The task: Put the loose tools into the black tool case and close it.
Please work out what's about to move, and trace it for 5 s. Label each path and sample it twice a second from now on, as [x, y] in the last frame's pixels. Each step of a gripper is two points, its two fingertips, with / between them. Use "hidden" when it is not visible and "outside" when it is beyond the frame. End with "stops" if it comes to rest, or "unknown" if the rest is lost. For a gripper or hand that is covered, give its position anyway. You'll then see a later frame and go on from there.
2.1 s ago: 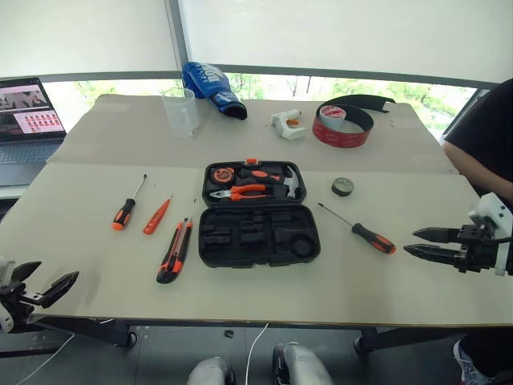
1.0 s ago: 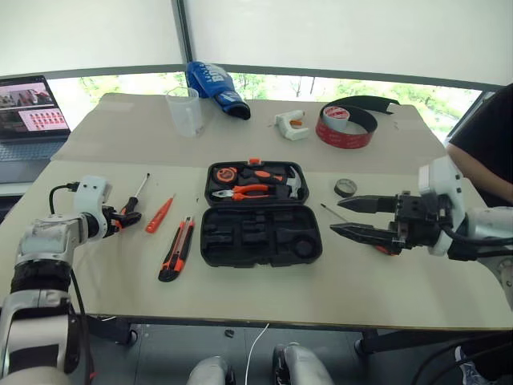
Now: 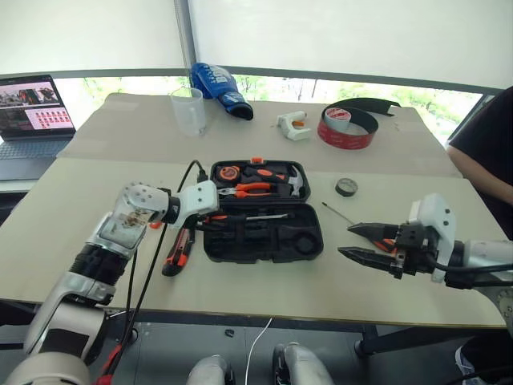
black and orange flathead screwdriver: [239, 218] [241, 217] [244, 215] stops
left gripper: [224, 214]/[226, 227] [228, 210]/[230, 220] [234, 204]/[236, 212] [240, 198]/[242, 204] [251, 206]/[251, 212] [245, 194]/[246, 199] [255, 211]/[254, 216] [255, 209]/[254, 214] [254, 207]/[253, 213] [251, 209]/[249, 213] [241, 185]/[245, 208]
right gripper: [347, 229]/[337, 249] [350, 229]/[340, 249] [352, 228]/[340, 248] [353, 228]/[341, 247] [354, 227]/[341, 246] [357, 229]/[344, 247] [355, 226]/[342, 245] [356, 228]/[342, 246] [356, 229]/[342, 247] [354, 230]/[341, 248] [412, 225]/[394, 235]

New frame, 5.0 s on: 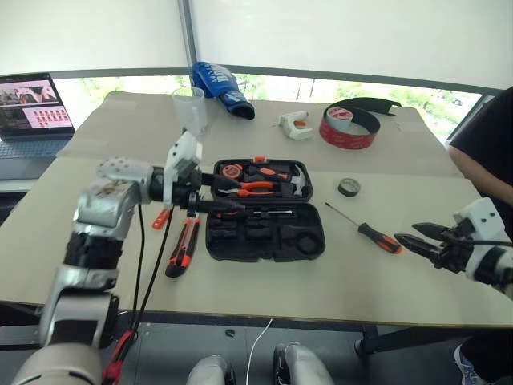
black and orange Phillips screwdriver: [367, 233] [366, 231] [345, 224] [275, 218] [274, 214] [273, 215] [272, 216] [271, 217] stops
black tool case: [267, 211] [260, 209] [260, 209] [260, 209] [256, 209] stops
left gripper: [241, 185]/[245, 208] [234, 212]/[231, 250] [214, 221]/[214, 258] [195, 221]/[197, 259] [195, 218]/[199, 255] [196, 212]/[201, 249] [196, 208]/[201, 245] [195, 207]/[201, 244] [195, 204]/[200, 241] stops
right gripper: [412, 225]/[394, 235] [385, 231]/[373, 239] [361, 226]/[353, 236] [293, 209]/[294, 226] [287, 206]/[289, 221] [278, 200]/[279, 218] [275, 199]/[275, 218] [276, 208]/[276, 222] [272, 211]/[273, 221] [263, 210]/[263, 217] [255, 209]/[256, 215]

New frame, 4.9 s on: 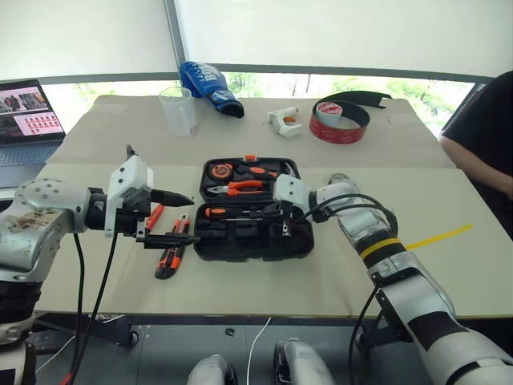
orange voltage tester pen: [160, 213] [160, 213] [160, 213] [160, 210] [159, 209] [205, 211] [239, 226] stops
left gripper: [194, 203]/[200, 239] [177, 209]/[188, 241] [93, 250]/[125, 261] [138, 217]/[160, 223] [150, 211]/[160, 217] [191, 210]/[194, 219] [222, 222]/[222, 232] [230, 218]/[228, 231] [232, 208]/[227, 231] [238, 209]/[237, 215] [240, 217]/[238, 222]
right gripper: [256, 212]/[256, 217] [252, 198]/[252, 204] [277, 204]/[273, 229] [278, 217]/[273, 242] [292, 228]/[286, 251] [305, 242]/[300, 266] [305, 241]/[300, 264] [305, 239]/[298, 262] stops

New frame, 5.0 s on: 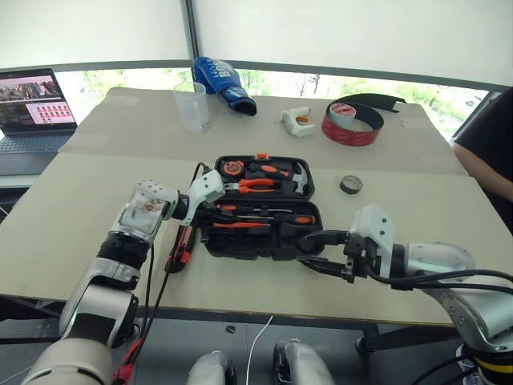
orange and black utility knife: [182, 243] [182, 243] [182, 243] [182, 243] [182, 243] [196, 239] [220, 231] [244, 224] [246, 247] [249, 243] [249, 243]
left gripper: [240, 217]/[238, 222] [240, 219]/[239, 224] [240, 219]/[238, 224] [197, 226]/[210, 237] [155, 234]/[181, 251] [170, 234]/[192, 255] [196, 227]/[209, 249] [222, 221]/[227, 244] [225, 233]/[223, 257] [236, 220]/[224, 257] [236, 224]/[228, 249]
right gripper: [304, 237]/[297, 258] [303, 237]/[295, 258] [302, 237]/[295, 258] [291, 233]/[286, 255] [280, 229]/[276, 252] [281, 232]/[277, 256] [287, 236]/[283, 260] [293, 239]/[288, 264] [300, 244]/[293, 267] stops

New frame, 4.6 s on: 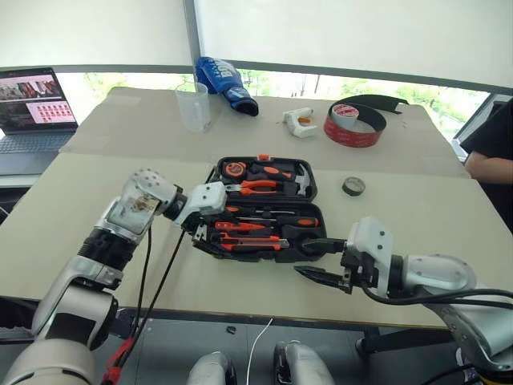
left gripper: [239, 221]/[228, 257] [235, 225]/[228, 247] [231, 229]/[228, 238] [239, 234]/[237, 239] [255, 237]/[252, 243] [256, 222]/[251, 234] [243, 205]/[243, 232] [232, 201]/[235, 237] [226, 204]/[230, 241] [227, 201]/[231, 237] [224, 197]/[228, 234]
right gripper: [301, 245]/[294, 268] [299, 241]/[291, 264] [296, 237]/[288, 260] [296, 236]/[289, 260] [297, 237]/[289, 260] [317, 223]/[309, 244] [333, 197]/[326, 208] [336, 183]/[329, 188] [337, 176]/[332, 184] stops

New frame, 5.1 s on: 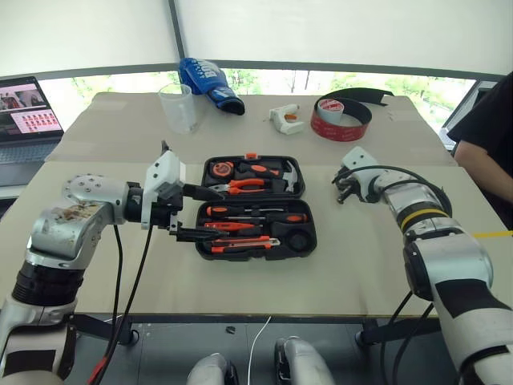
black and orange flathead screwdriver: [247, 210] [247, 210] [247, 210] [247, 210] [247, 210] [247, 210] [248, 217] [246, 235] [242, 246] stops
black and orange Phillips screwdriver: [277, 219] [277, 219] [277, 219] [277, 219] [277, 219] [277, 219] [280, 226] [282, 244] [279, 257] stops
orange voltage tester pen: [232, 226] [234, 226] [236, 226] [237, 225] [237, 225] [237, 225] [238, 233] [236, 251] [229, 262] stops
orange and black utility knife: [241, 244] [243, 244] [246, 243] [247, 243] [247, 243] [247, 243] [248, 251] [245, 270] [240, 284] [240, 289] [240, 289]
small black tape roll: [344, 181] [328, 203] [313, 226] [304, 240] [305, 240] [305, 241] [309, 249] [313, 268] [309, 283] [307, 290] [307, 290]
black tool case: [256, 209] [258, 209] [261, 209] [262, 209] [262, 209] [262, 209] [264, 216] [263, 233] [259, 245] stops
left gripper: [224, 197]/[228, 234] [228, 211]/[228, 248] [231, 224]/[228, 263] [230, 231]/[227, 267] [219, 226]/[217, 249] [208, 221]/[207, 232] [203, 229]/[202, 235] [196, 249]/[195, 256] [177, 243]/[184, 254] [181, 212]/[193, 223] [209, 206]/[211, 212]
right gripper: [337, 176]/[333, 183] [325, 201]/[322, 213] [313, 226]/[312, 243] [304, 240]/[304, 261] [311, 230]/[311, 244] [317, 219]/[318, 227] [323, 224]/[324, 229] [328, 245]/[329, 251] [341, 242]/[337, 251] [346, 215]/[337, 225] [327, 210]/[322, 213]

